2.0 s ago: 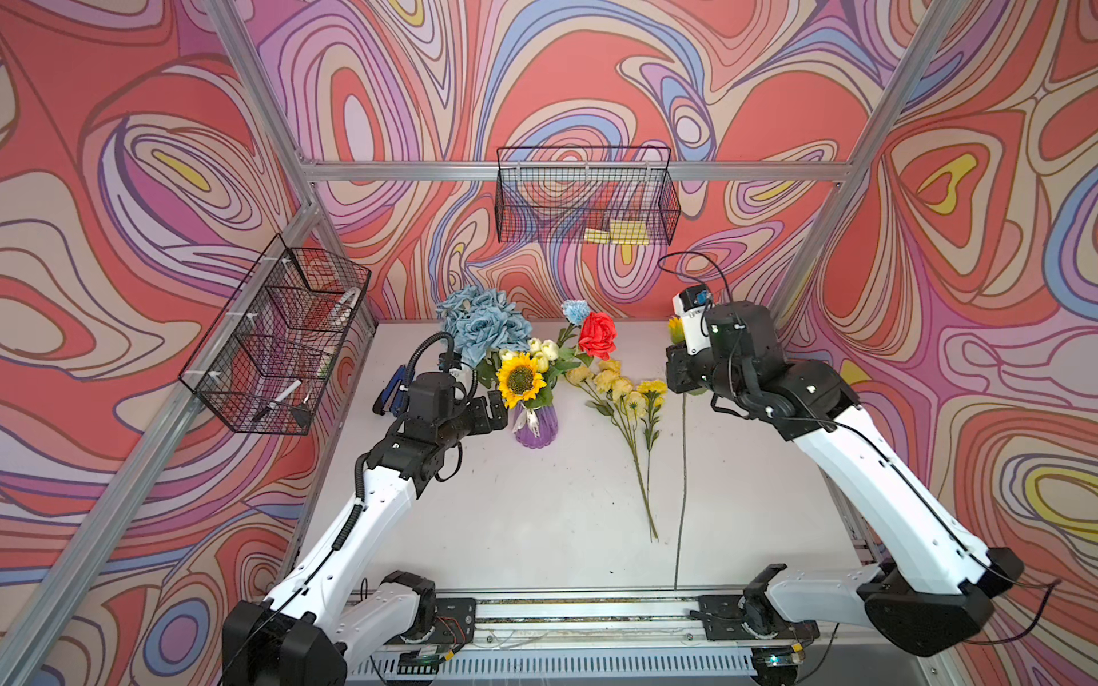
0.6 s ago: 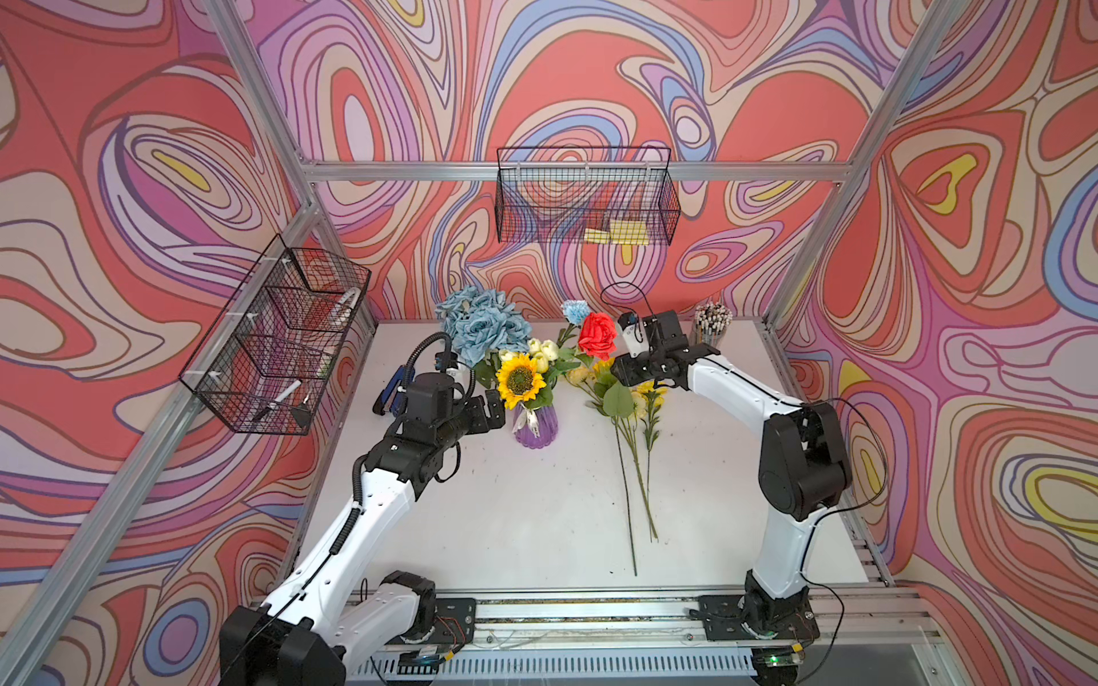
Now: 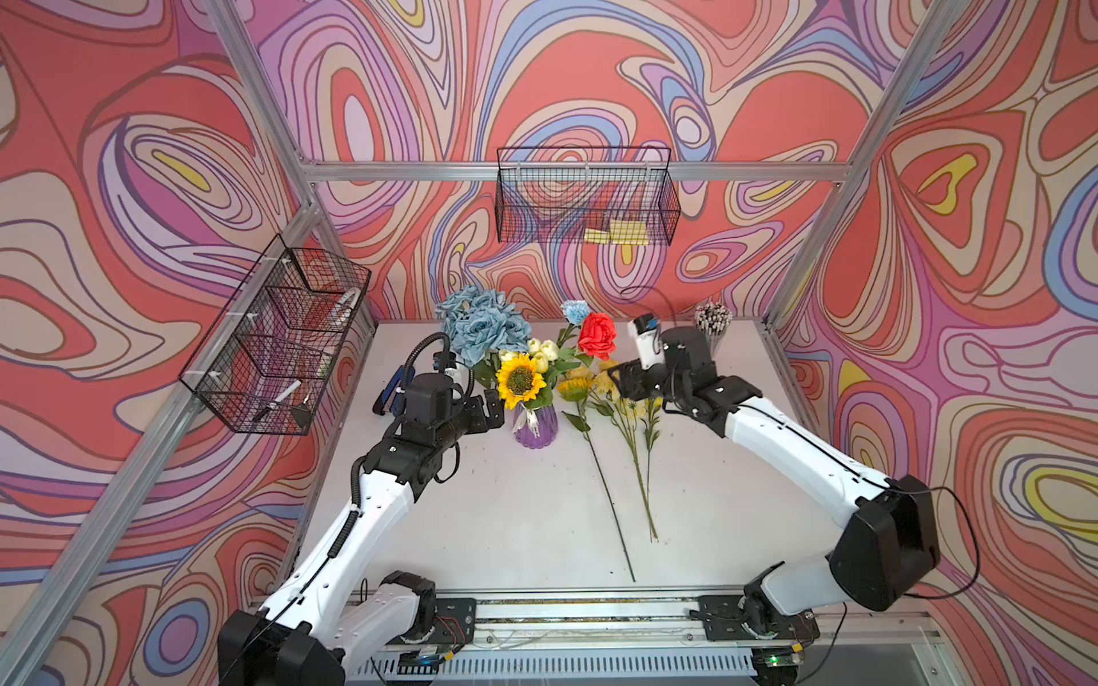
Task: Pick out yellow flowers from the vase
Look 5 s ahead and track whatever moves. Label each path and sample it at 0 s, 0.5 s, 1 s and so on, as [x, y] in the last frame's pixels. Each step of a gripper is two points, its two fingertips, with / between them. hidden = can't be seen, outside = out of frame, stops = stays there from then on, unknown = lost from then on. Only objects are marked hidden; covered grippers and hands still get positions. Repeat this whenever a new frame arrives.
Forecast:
robot's right gripper: [609, 371]/[632, 364] [579, 435]/[600, 426] [586, 420]/[605, 420] [558, 380]/[570, 385] [548, 381]/[556, 384] [550, 379]/[552, 380] [540, 368]/[544, 368] [559, 391]/[578, 389] [520, 452]/[542, 434] [523, 404]/[549, 390] [524, 392]/[549, 378]

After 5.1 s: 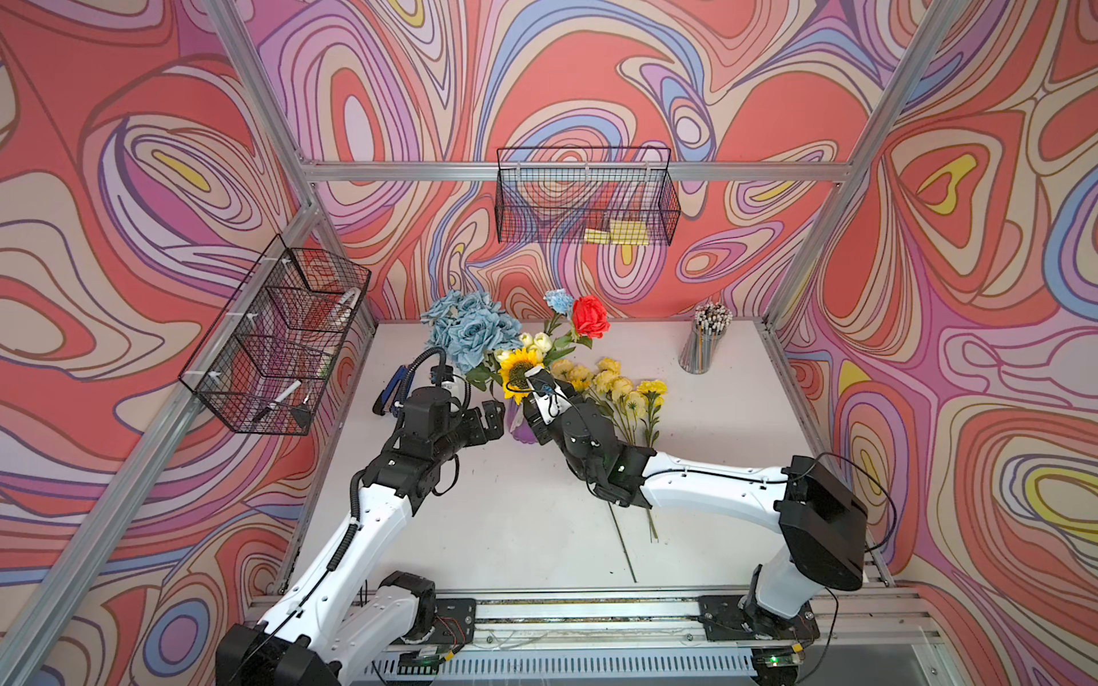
large sunflower: [522, 377] [513, 376] [523, 371] [524, 353] [533, 335] [590, 342] [656, 370] [648, 392] [635, 406] [627, 419] [628, 431]
robot's right gripper: [523, 392]/[547, 377] [522, 383]/[523, 382] [538, 363]/[539, 363] [540, 365]/[541, 364] [543, 322]/[544, 321] [615, 314]/[616, 314] [666, 344]/[667, 344] [666, 377]/[667, 377] [640, 389]/[640, 389] [625, 397]/[627, 398] [619, 406]/[636, 412]

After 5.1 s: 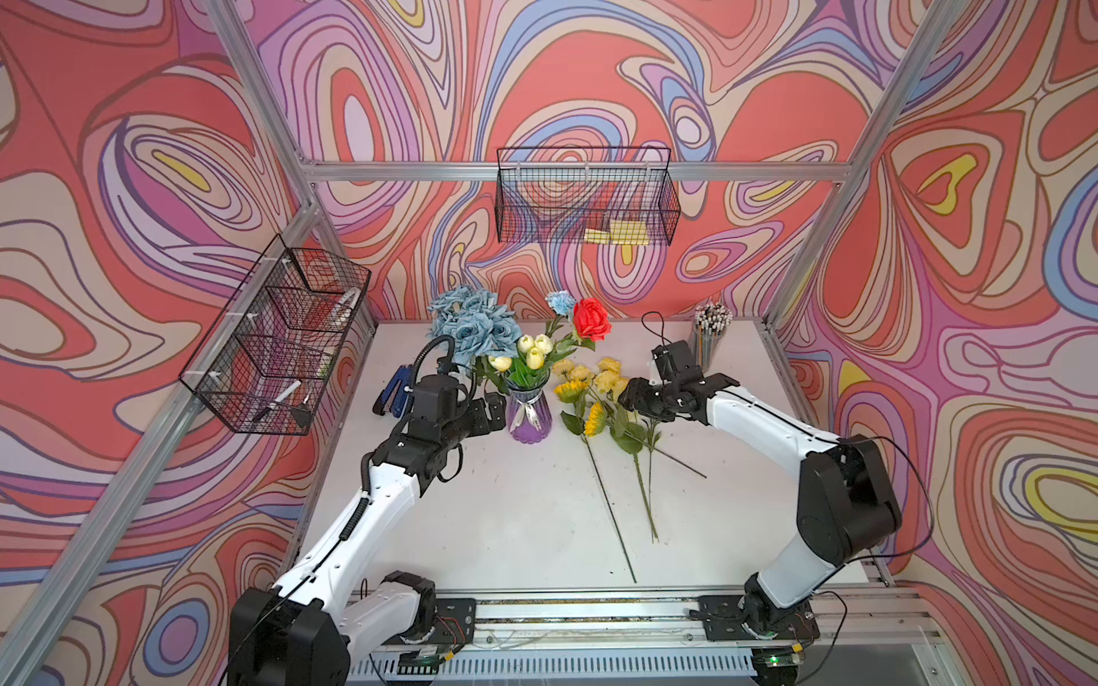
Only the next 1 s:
robot's left gripper: [465, 407]/[504, 400] [432, 410]/[476, 404] [404, 433]/[448, 426]
robot's right gripper: [620, 399]/[640, 406] [681, 373]/[713, 374] [701, 399]/[734, 404]

